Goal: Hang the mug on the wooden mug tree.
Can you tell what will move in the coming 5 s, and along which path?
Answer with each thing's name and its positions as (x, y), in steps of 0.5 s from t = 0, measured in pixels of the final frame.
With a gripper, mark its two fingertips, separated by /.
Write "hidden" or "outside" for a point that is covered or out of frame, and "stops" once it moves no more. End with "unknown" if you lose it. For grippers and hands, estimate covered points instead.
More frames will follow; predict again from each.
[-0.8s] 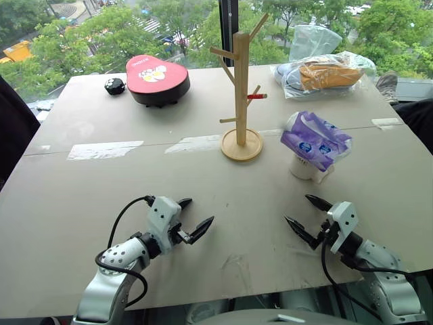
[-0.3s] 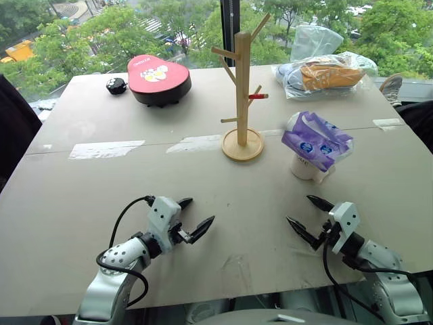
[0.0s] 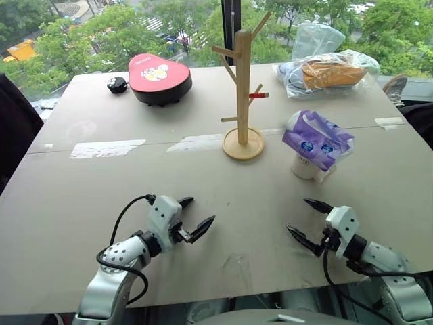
purple tissue pack: (317, 139) (317, 139) (318, 137) (317, 133) (395, 144) (398, 173) (401, 191) (401, 191) (396, 190) (391, 189) (390, 189)
pale pink mug with dark interior: (310, 154) (310, 154) (310, 154) (310, 154) (310, 154) (310, 154) (309, 156) (307, 167) (295, 151) (282, 130) (270, 111)
left gripper: (194, 198)/(216, 215) (224, 165)/(244, 191) (228, 150)/(249, 177) (235, 146)/(256, 176) (275, 152)/(290, 186) (272, 157)/(284, 190) (271, 160)/(282, 193) (270, 160)/(280, 193) (251, 147)/(270, 175) (227, 132)/(256, 153) (211, 122)/(243, 136)
right gripper: (303, 199)/(286, 226) (310, 102)/(281, 137) (312, 129)/(288, 153) (306, 135)/(296, 139) (386, 137)/(376, 141) (358, 159)/(336, 166) (340, 174)/(313, 179) (330, 169)/(320, 173) (314, 140)/(311, 145) (297, 106)/(297, 111) (284, 74)/(283, 88)

